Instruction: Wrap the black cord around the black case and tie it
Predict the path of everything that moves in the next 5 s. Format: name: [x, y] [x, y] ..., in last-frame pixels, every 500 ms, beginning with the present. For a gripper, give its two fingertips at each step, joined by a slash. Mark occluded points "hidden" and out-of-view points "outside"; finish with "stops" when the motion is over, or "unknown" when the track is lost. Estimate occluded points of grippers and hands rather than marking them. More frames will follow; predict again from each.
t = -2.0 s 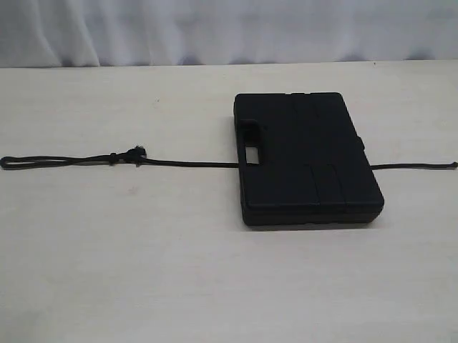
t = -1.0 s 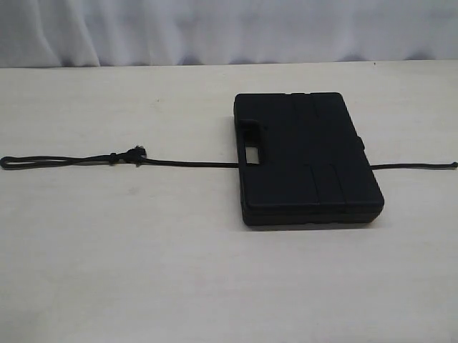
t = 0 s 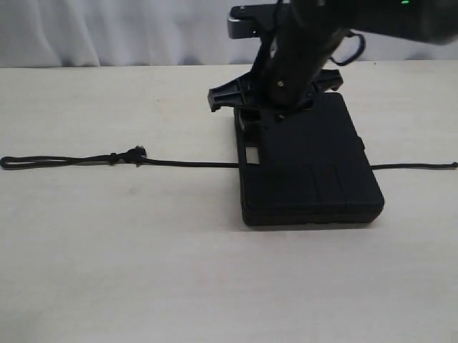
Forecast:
black plastic case: [306, 159] [306, 159] [306, 159] [306, 159] [306, 159] [306, 156] [293, 135] [261, 123] [236, 133] [252, 136] [277, 129]
black knotted cord: [165, 163] [165, 163] [165, 163] [165, 163] [165, 163] [165, 164] [156, 165] [150, 167] [151, 167] [153, 165] [155, 160]
robot's right gripper: [241, 126]/[276, 120] [217, 150]/[247, 141] [221, 161]/[248, 150] [231, 161]/[249, 154] [234, 163]/[249, 157] [238, 165]/[249, 161] [222, 138]/[234, 135] [215, 74]/[229, 76] [202, 92]/[216, 98] [225, 82]/[237, 90] [276, 69]/[287, 77]

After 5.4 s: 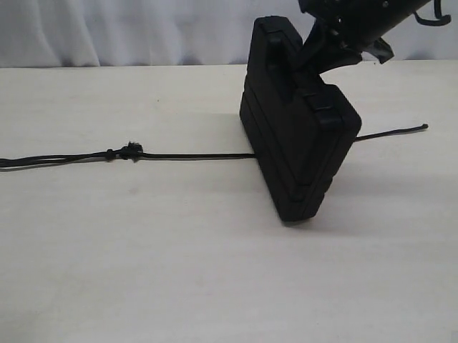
black plastic case: [297, 123] [309, 122] [308, 122] [303, 123] [302, 123] [302, 123] [303, 124] [298, 126] [292, 129] stops
robot's right gripper: [293, 71]/[304, 76] [312, 79]/[326, 82] [311, 77]/[327, 80] [294, 71]/[309, 71] [294, 69]/[308, 69] [292, 66]/[312, 66] [295, 67]/[310, 67] [287, 69]/[304, 69] [281, 70]/[299, 71] stops

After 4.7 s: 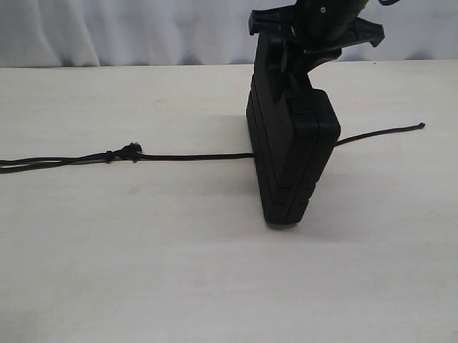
black knotted cord: [157, 158] [157, 158] [157, 158] [157, 158] [157, 158] [157, 158] [159, 160] [168, 175] [181, 192] [167, 185] [177, 188]
robot's left gripper: outside outside outside outside outside [94, 151]/[96, 155] [107, 140]/[112, 165] [123, 166]/[128, 167] [143, 166]/[165, 157] [110, 161]/[119, 178] [121, 174]/[124, 178]

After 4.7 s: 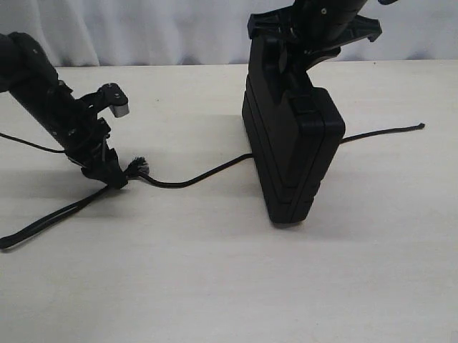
black knotted cord: [167, 185] [184, 191] [195, 198] [191, 201] [188, 200] [188, 200] [198, 201] [206, 190] [196, 171] stops
robot's left gripper: [115, 170]/[124, 187] [121, 169]/[126, 171] [151, 185]/[158, 183] [126, 175]/[151, 179] [127, 158]/[130, 183] [108, 192]/[122, 217] [149, 212]/[150, 212] [145, 159]/[147, 158] [109, 150]/[134, 174] [122, 164]/[92, 188] [124, 173]/[114, 181]

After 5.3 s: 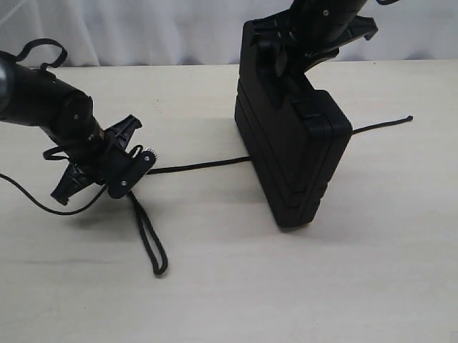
black knotted cord: [196, 166] [212, 179] [208, 178] [209, 177] [210, 177] [211, 172] [209, 154] [210, 148] [210, 138] [210, 136] [219, 145]
robot's left gripper: [120, 181]/[116, 185] [139, 187]/[137, 198] [136, 181]/[135, 197] [140, 184]/[132, 205] [138, 195]/[135, 204] [146, 182]/[145, 189] [146, 129]/[149, 136] [167, 108]/[170, 114] [153, 71]/[155, 79] [149, 93]/[150, 101] [184, 88]/[186, 97]

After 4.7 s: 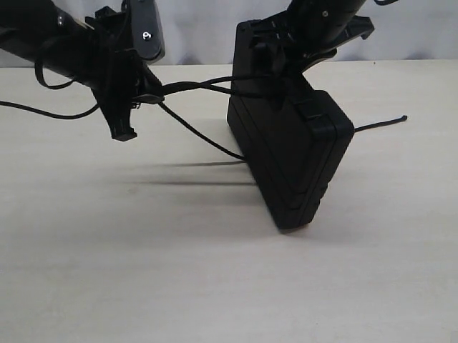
black plastic case: [288, 132] [288, 132] [288, 132] [288, 132] [288, 132] [288, 132] [288, 132] [288, 132] [284, 132] [278, 132] [258, 135]
black knotted cord: [210, 140] [224, 148] [249, 139] [274, 120] [274, 120] [272, 120] [275, 123] [279, 127] [280, 129] [279, 129] [281, 122]
robot's left gripper: [159, 91]/[160, 100] [201, 94]/[203, 103] [243, 99]/[245, 108] [263, 84]/[265, 94] [261, 80]/[265, 118] [244, 90]/[245, 103] [268, 95]/[268, 96] [273, 84]/[275, 90] [266, 66]/[276, 103] [142, 22]/[157, 44] [138, 36]/[138, 36]
robot's right gripper: [274, 74]/[291, 73] [273, 74]/[290, 73] [273, 74]/[290, 73] [273, 74]/[290, 73] [273, 74]/[290, 73] [273, 74]/[290, 73] [273, 74]/[290, 73] [273, 74]/[290, 73] [273, 75]/[290, 74] [265, 77]/[282, 77] [231, 80]/[247, 83]

